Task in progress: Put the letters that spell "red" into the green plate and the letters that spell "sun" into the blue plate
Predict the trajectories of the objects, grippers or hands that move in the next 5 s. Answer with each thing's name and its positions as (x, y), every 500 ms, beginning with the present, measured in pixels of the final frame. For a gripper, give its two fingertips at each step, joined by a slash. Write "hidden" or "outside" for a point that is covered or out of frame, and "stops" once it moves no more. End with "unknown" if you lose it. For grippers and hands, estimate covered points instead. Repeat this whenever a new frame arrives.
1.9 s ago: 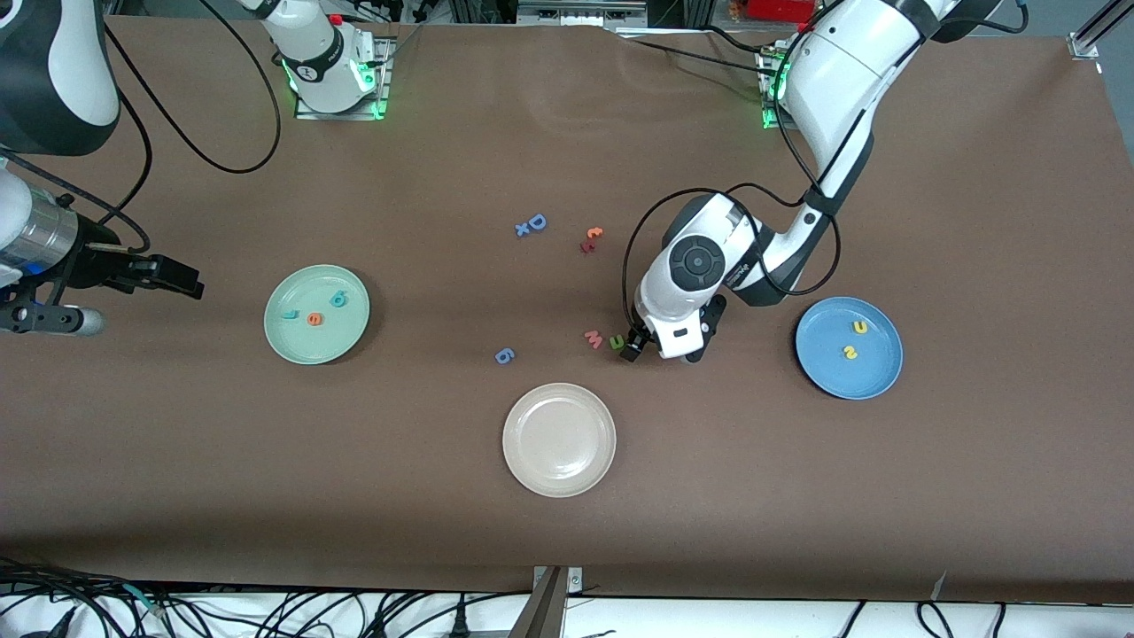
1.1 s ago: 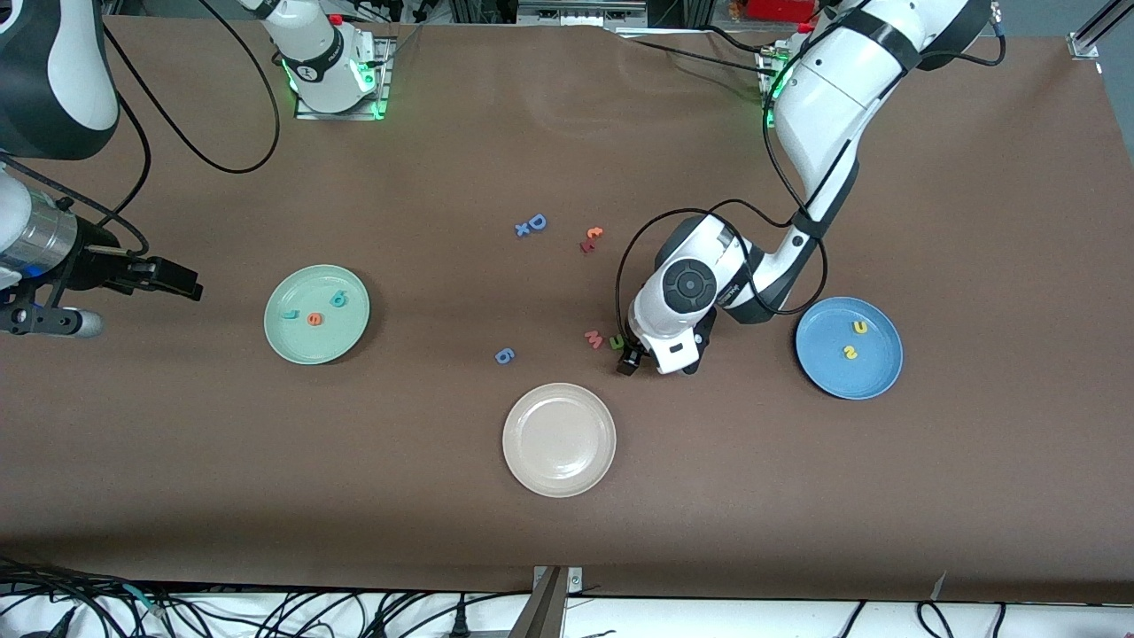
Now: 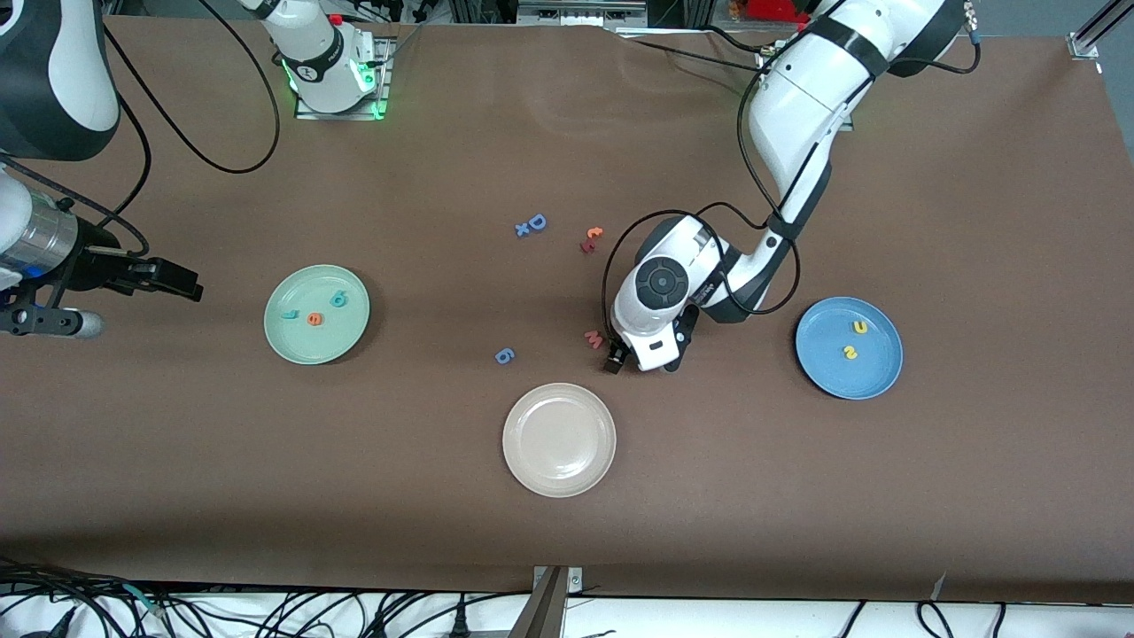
robot's left gripper: (611, 360)/(628, 320) (610, 361)/(627, 321) (612, 357)/(623, 328) (612, 355)/(620, 334) (613, 352)/(618, 337) (612, 352)/(618, 337) (620, 361)/(626, 347) (656, 367)/(666, 354) (695, 367)/(709, 358) (767, 369)/(785, 365) (820, 361)/(838, 358)

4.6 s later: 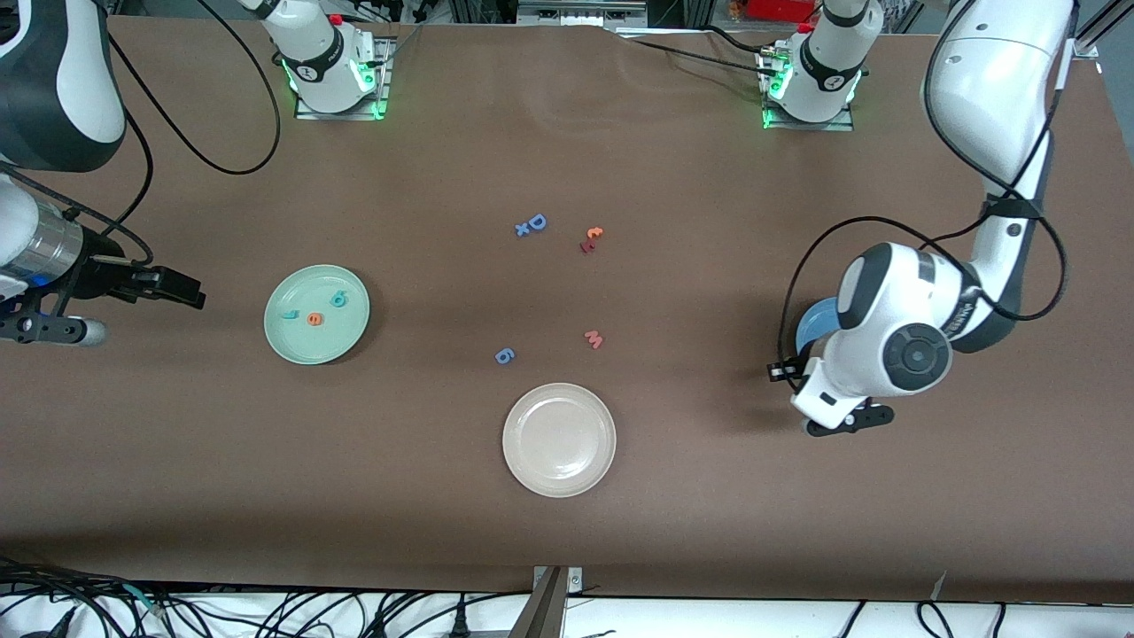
robot's left gripper: (781, 368)/(799, 365) (829, 355)/(847, 353) (830, 338)/(848, 337) (844, 336)/(861, 336) (845, 338)/(874, 338) (838, 340)/(885, 341) (806, 342)/(853, 339) (797, 343)/(849, 334) (852, 316)/(914, 307) (917, 258)/(987, 250) (939, 246)/(1012, 241)

